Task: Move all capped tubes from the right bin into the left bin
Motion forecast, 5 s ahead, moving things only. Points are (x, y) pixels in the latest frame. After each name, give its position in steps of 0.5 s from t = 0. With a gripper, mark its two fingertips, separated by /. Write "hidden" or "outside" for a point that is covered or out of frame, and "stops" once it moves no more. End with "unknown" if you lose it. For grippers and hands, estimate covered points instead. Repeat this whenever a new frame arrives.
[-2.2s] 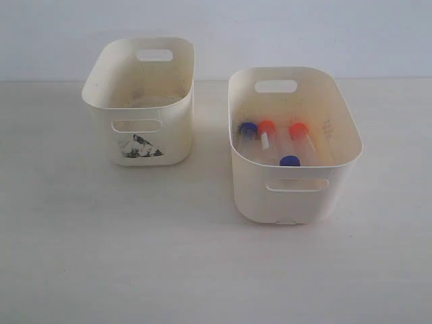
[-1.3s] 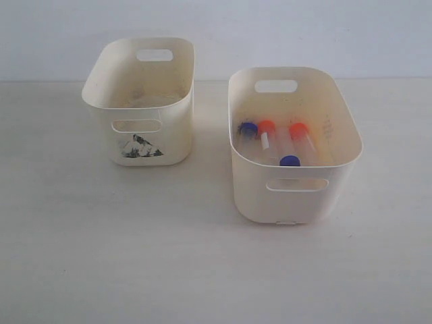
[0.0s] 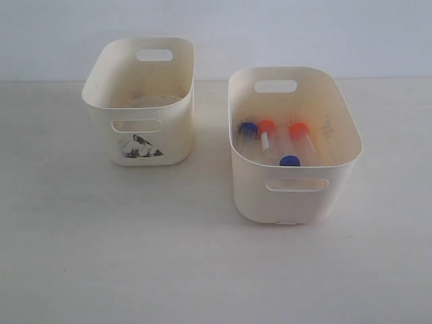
robot's right gripper: outside outside (425, 33)/(425, 33) (296, 30)/(296, 31) (280, 95)/(280, 95) (280, 122)/(280, 122) (279, 132)/(280, 132) (279, 142)/(279, 142) (274, 147)/(283, 147) (273, 141)/(292, 139) (276, 146)/(297, 143)

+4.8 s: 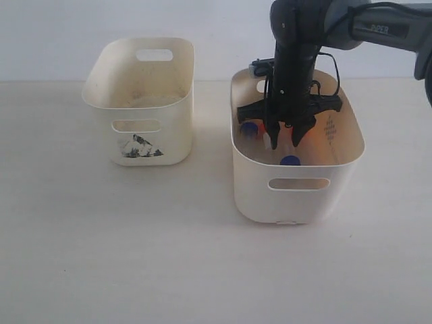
clear tube with blue cap: (287, 148) (287, 148) (286, 148) (284, 149) (286, 149) (285, 149) (281, 114) (206, 79) (111, 71) (120, 95) (142, 117)
robot's right gripper: (275, 145)/(296, 142) (275, 149)/(296, 147) (270, 148)/(292, 146) (273, 148)/(292, 147) (277, 146)/(299, 143) (277, 157)/(295, 155) (283, 102)/(303, 99) (172, 93)/(192, 96) (75, 41)/(99, 40) (92, 71)/(115, 70) (114, 81)/(114, 81)

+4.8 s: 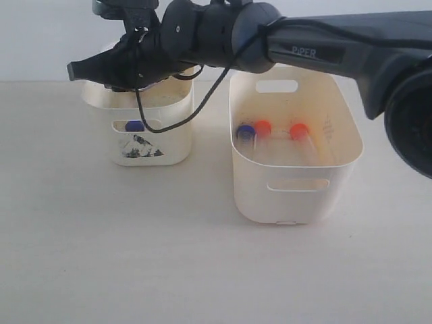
clear tube with blue cap: (136, 118) (151, 116) (153, 103) stops
robot's right gripper: (102, 82)/(106, 82) (174, 87)/(175, 87) (287, 101)/(287, 101) (287, 76)/(287, 76) (276, 107)/(276, 107) (281, 129)/(281, 129) (278, 135)/(278, 135) (272, 136)/(272, 136) (275, 141)/(276, 141) (261, 148)/(286, 149) (253, 149)/(281, 151)

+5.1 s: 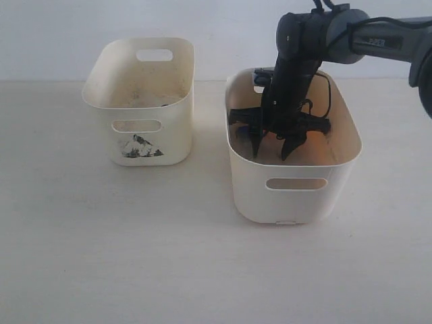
clear tube with orange cap: (267, 143) (271, 144) (257, 51) (148, 38) (140, 118) (138, 126) stops
robot's right gripper: (253, 153)/(281, 155) (260, 153)/(278, 154) (238, 64)/(259, 68) (109, 31)/(132, 33) (139, 84)/(143, 84) (264, 80)/(265, 80) (288, 131)/(289, 131) (269, 150)/(270, 150) (259, 127)/(260, 127) (277, 117)/(278, 117) (272, 141)/(273, 141)

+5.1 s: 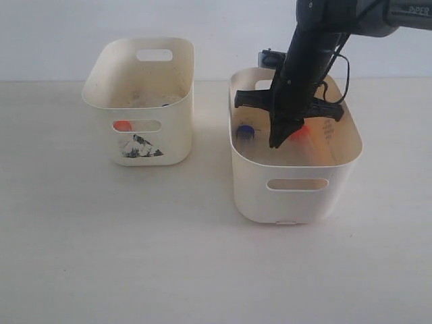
robot's right gripper: (272, 143)/(273, 143) (269, 148)/(269, 148) (259, 142)/(259, 142) (261, 150)/(262, 150) (244, 146)/(276, 151) (235, 137)/(267, 145) (236, 147)/(267, 155) (232, 147)/(262, 157) (240, 151)/(272, 159) (244, 153)/(271, 160) (249, 151)/(257, 153)

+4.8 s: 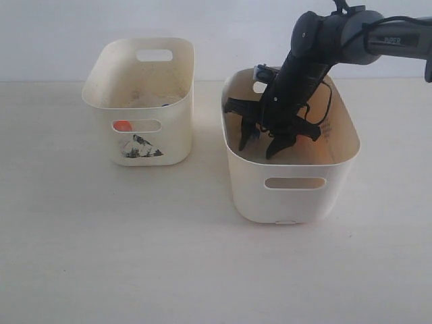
clear tube with blue cap: (252, 144) (249, 145) (249, 145) (257, 147) (236, 120) (194, 75) (163, 56) (147, 73) (130, 91) (135, 97) (139, 103)
robot's right gripper: (242, 151)/(268, 158) (238, 150)/(270, 158) (238, 151)/(270, 159) (239, 161)/(271, 167) (252, 167)/(270, 168) (243, 87)/(263, 86) (111, 26)/(132, 29) (104, 23)/(127, 22) (109, 41)/(127, 40) (121, 42)/(121, 42) (272, 74)/(272, 74)

